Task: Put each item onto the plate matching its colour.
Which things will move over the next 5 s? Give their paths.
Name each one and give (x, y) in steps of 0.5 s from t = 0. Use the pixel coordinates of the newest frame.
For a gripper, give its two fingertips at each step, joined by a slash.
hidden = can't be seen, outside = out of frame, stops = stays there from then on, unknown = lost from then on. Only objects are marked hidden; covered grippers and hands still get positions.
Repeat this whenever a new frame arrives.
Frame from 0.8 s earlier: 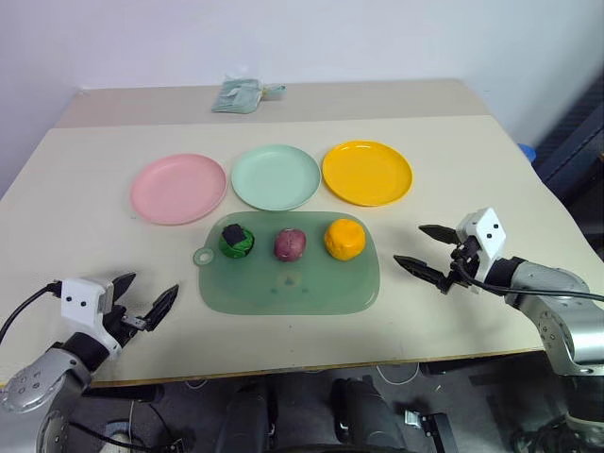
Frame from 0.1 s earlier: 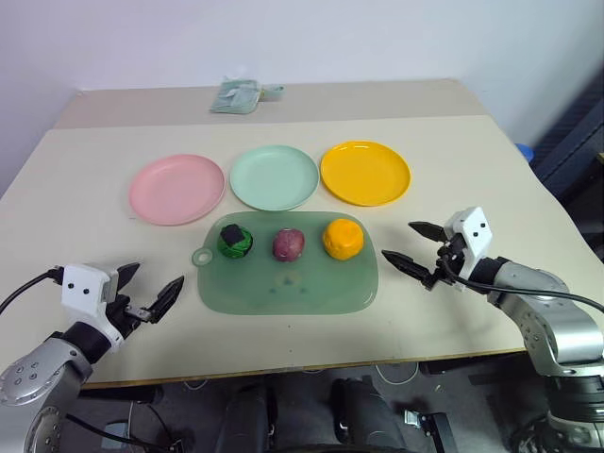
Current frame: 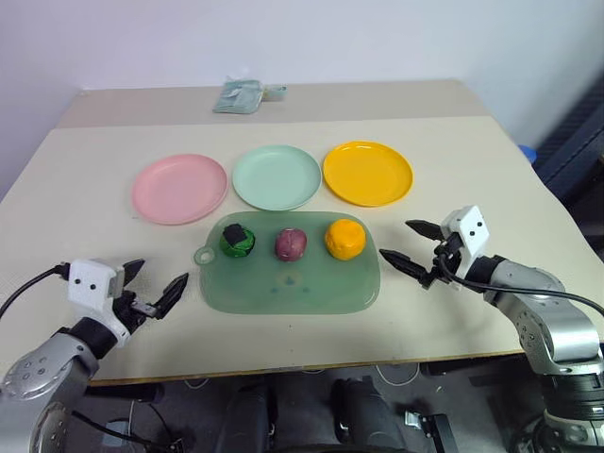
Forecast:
green ball with black patch: (235, 242) (235, 242) (235, 242) (235, 240) (246, 209) (269, 171) (280, 183) stops
purple ball: (289, 244) (289, 244) (289, 244) (289, 244) (291, 244) (294, 243) (294, 243) (294, 243) (294, 243) (261, 222) (188, 185)
left gripper: (144, 260)/(189, 273) (180, 246)/(219, 263) (210, 233)/(245, 252) (224, 227)/(255, 243) (236, 198)/(259, 205) (256, 158)/(276, 158) (252, 182)/(280, 189) (256, 209)/(284, 234) (281, 222)/(302, 250) (249, 211)/(270, 225) (176, 180)/(201, 181)
right gripper: (405, 222)/(379, 250) (394, 237)/(373, 271) (379, 248)/(360, 288) (364, 252)/(344, 294) (356, 245)/(335, 286) (350, 233)/(327, 274) (356, 233)/(331, 272) (359, 236)/(335, 276) (358, 241)/(335, 282) (358, 241)/(335, 281) (354, 237)/(331, 277)

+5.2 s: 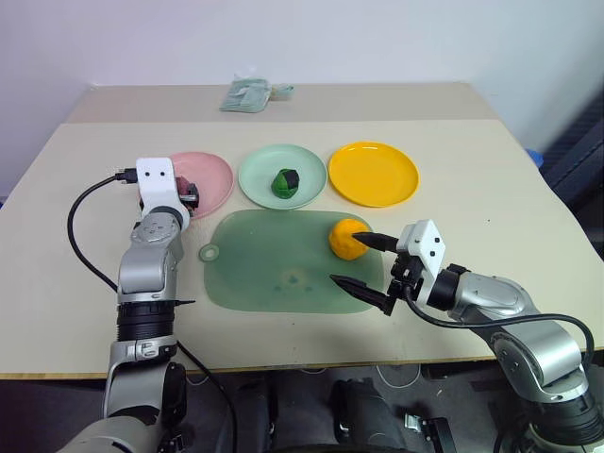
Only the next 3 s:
yellow ball: (348, 239) (347, 239) (343, 239) (342, 235) (358, 170) (359, 177) (359, 177)
left gripper: (165, 185)/(192, 185) (182, 207)/(224, 216) (254, 259)/(280, 295) (259, 263)/(284, 302) (240, 250)/(271, 280) (219, 255)/(254, 284) (149, 260)/(191, 282)
right gripper: (351, 235)/(329, 276) (357, 230)/(333, 266) (361, 220)/(335, 248) (359, 224)/(332, 244) (366, 160)/(343, 176) (381, 170)/(354, 192) (417, 228)/(394, 259)

